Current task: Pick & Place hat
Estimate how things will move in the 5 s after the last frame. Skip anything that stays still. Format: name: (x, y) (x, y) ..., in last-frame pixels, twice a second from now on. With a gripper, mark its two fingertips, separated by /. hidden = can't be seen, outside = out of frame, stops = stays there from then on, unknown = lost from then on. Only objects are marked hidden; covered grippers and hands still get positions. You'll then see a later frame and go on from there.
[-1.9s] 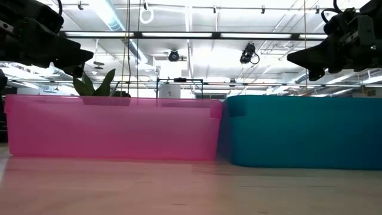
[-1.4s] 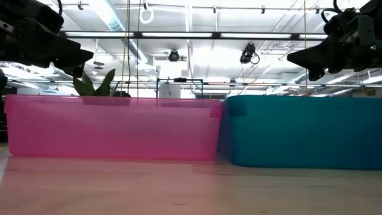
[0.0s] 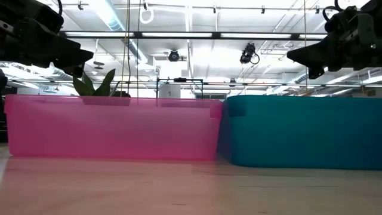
robot's right gripper: (288, 53)/(287, 53) outside outside outside outside outside outside outside outside outside outside

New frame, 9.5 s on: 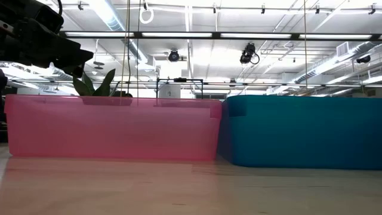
black cap: hidden hidden hidden hidden hidden hidden hidden hidden (327, 41) (282, 63) (295, 122)
robot's right gripper: outside outside outside outside outside outside outside outside (334, 24)/(332, 25) (298, 57)/(297, 57) (301, 112)/(300, 112)

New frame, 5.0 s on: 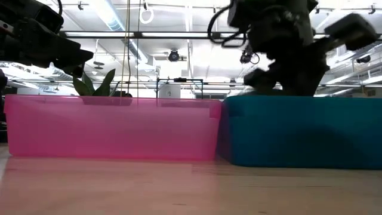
robot's right gripper: (301, 112)/(300, 112) (295, 120)/(291, 121) (301, 103)/(284, 113) (255, 80)/(254, 82) (258, 99)/(264, 98) (270, 112)/(278, 111) (270, 128)/(278, 128) (274, 131)/(277, 132) (267, 117)/(267, 117) (246, 73)/(246, 73) (247, 43)/(247, 43)

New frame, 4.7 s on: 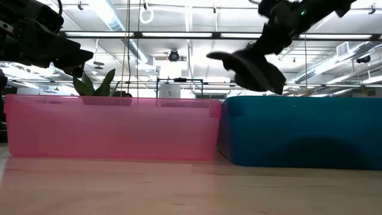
dark grey cap: (251, 72) (261, 64) (271, 57) (274, 50) (274, 44) (270, 102) (270, 102) (271, 103) (275, 107) (277, 110) (279, 112)
robot's right gripper: (244, 56)/(244, 56) (252, 38)/(252, 38) (271, 37)/(271, 37) (277, 38)/(277, 39) (274, 27)/(268, 31) (272, 10)/(259, 23) (233, 18)/(225, 27) (214, 67)/(209, 73) (237, 86)/(232, 92) (239, 90)/(236, 93) (241, 111)/(241, 111)

